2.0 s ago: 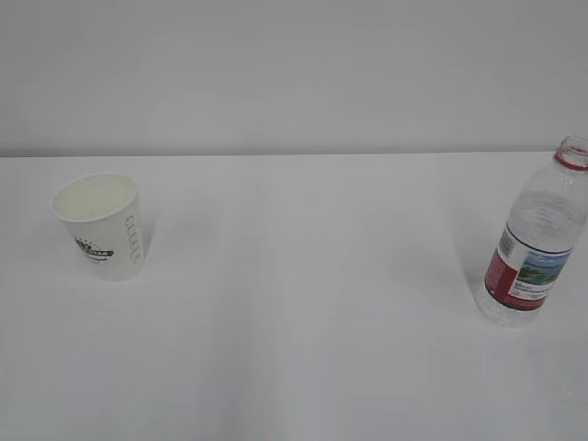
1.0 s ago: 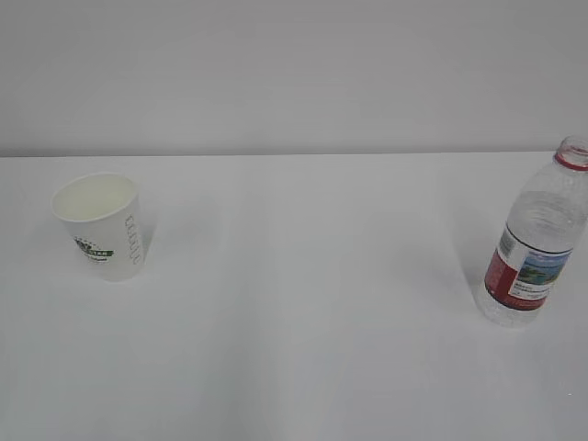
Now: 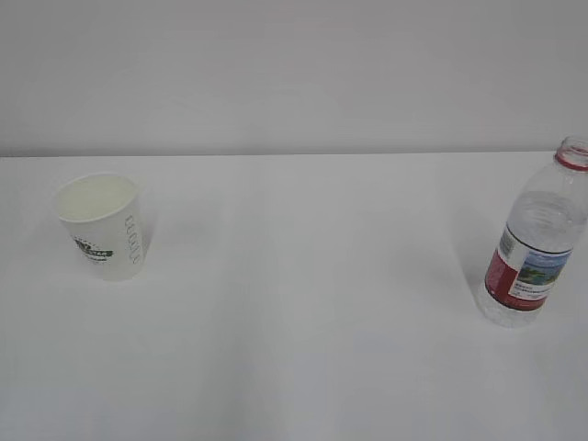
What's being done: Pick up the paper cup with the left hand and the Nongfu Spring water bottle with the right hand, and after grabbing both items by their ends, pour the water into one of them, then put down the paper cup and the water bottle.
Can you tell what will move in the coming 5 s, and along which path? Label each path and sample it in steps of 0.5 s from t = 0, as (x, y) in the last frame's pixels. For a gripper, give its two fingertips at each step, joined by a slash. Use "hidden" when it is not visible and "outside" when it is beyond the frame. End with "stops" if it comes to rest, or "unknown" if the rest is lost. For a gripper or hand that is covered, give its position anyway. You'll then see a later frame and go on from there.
robot's left gripper: outside outside outside outside outside outside outside outside outside/(32, 146) outside/(37, 192) (1, 210)/(44, 215)

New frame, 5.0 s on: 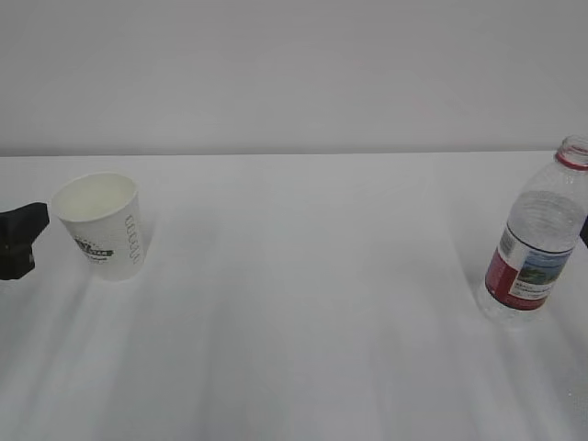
robot's left gripper: outside/(42, 213) (2, 256)/(44, 261) (12, 293)/(52, 299) (25, 294)/(64, 302) (28, 294)/(67, 303) (36, 295)/(74, 306) stops
robot's right gripper: outside (576, 267)/outside (553, 283)/outside (537, 319)/(586, 316) (527, 297)/(584, 293) (511, 273)/(571, 270) (493, 251)/(550, 249) (491, 247)/(546, 244) (491, 248)/(531, 245) stops

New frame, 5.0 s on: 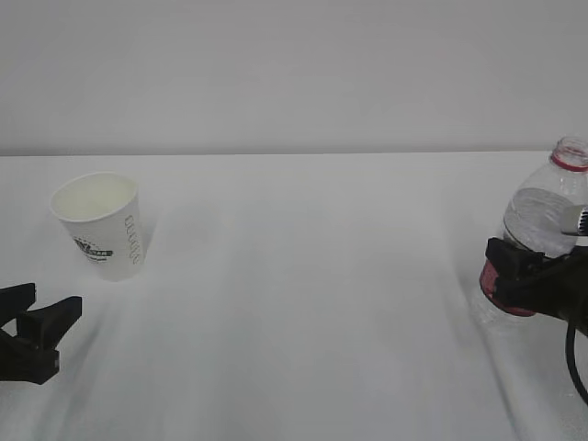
clear water bottle with red label: (533, 238) (549, 233) (564, 229) (577, 226) (578, 230) (577, 232) (577, 232) (577, 231) (577, 229) stops
robot's left gripper: (36, 295)/(74, 306) (36, 295)/(74, 306) (36, 295)/(75, 306) (36, 295)/(75, 306) (45, 267)/(80, 277) (51, 242)/(107, 255) (61, 229)/(116, 239) (76, 233)/(129, 243) (84, 239)/(135, 248) (86, 232)/(137, 241) (86, 235)/(136, 238)
robot's right gripper: (494, 249)/(530, 246) (519, 222)/(559, 219) (530, 231)/(571, 227) (545, 226)/(586, 223) (542, 234)/(585, 229) (542, 235)/(584, 229) (542, 235)/(584, 229) (541, 235)/(584, 229) (541, 235)/(583, 229) (541, 230)/(584, 224) (541, 230)/(584, 224)

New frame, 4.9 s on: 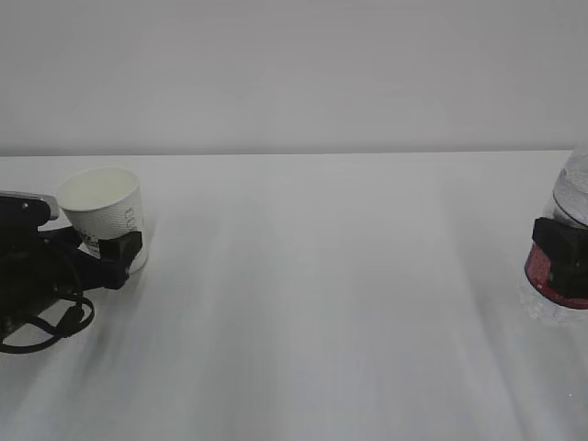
white paper cup: (106, 220) (108, 221) (111, 222) (113, 222) (114, 218) (112, 216) (115, 213) (127, 209) (153, 219) (173, 232) (188, 242)
robot's left gripper: (85, 234)/(136, 239) (89, 235)/(139, 239) (93, 233)/(143, 243) (92, 234)/(142, 242) (98, 232)/(148, 239) (98, 232)/(144, 238) (101, 233)/(140, 237) (117, 220)/(154, 229) (150, 232)/(182, 247) (173, 247)/(201, 265) (189, 252)/(214, 273)

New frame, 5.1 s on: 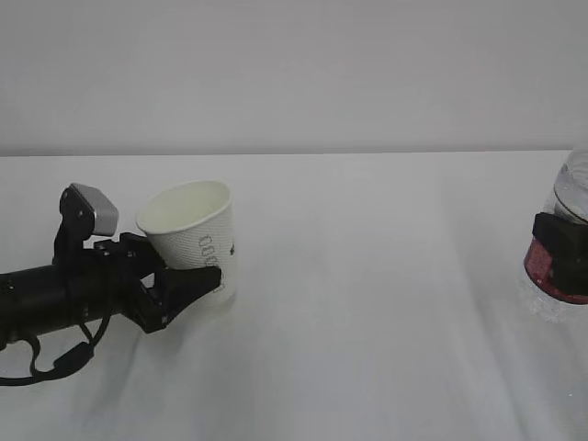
white paper cup: (190, 243) (231, 258) (291, 257) (336, 275) (374, 295) (399, 297) (419, 287) (423, 297) (425, 308) (441, 322) (454, 333)
clear water bottle with red label: (577, 222) (577, 222) (577, 222) (585, 225) (586, 229) (586, 234) (586, 239) stops
robot's left gripper: (191, 254)/(215, 275) (232, 268)/(254, 296) (288, 265)/(308, 298) (330, 280)/(351, 320) (363, 307)/(385, 353) (383, 323)/(407, 373) (401, 294)/(428, 340) (401, 302)/(426, 350) (402, 313)/(426, 363) (425, 338)/(451, 393) (429, 335)/(455, 391)
robot's right gripper: (541, 224)/(584, 218) (541, 224)/(584, 218) (541, 225)/(584, 219) (554, 221)/outside (575, 231)/outside (576, 243)/outside (571, 248)/outside (572, 251)/outside (573, 254)/outside (574, 256)/outside (576, 259)/outside

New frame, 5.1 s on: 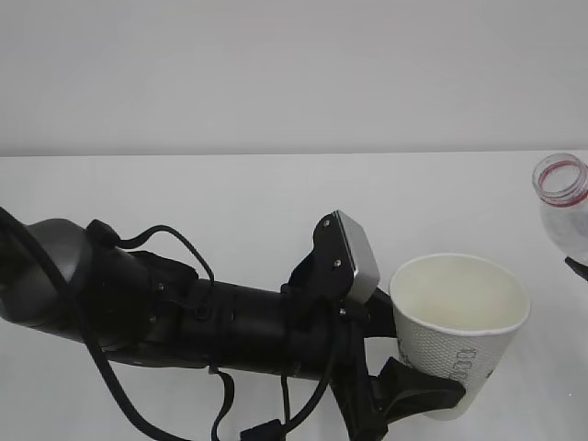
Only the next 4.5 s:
clear water bottle with red label: (586, 244) (586, 242) (586, 240) (586, 238) (586, 240) (586, 241) (586, 243) (586, 237) (586, 225) (586, 210)
robot's left gripper: (429, 335)/(455, 390) (430, 335)/(456, 391) (430, 336)/(456, 392) (433, 335)/(459, 392) (433, 339)/(458, 397) (433, 344)/(457, 403) stops
robot's right gripper: (577, 260)/outside (577, 260)/outside (576, 258)/outside (575, 247)/outside (577, 243)/outside (579, 242)/outside (580, 242)/outside (579, 231)/outside (579, 220)/outside (576, 211)/outside

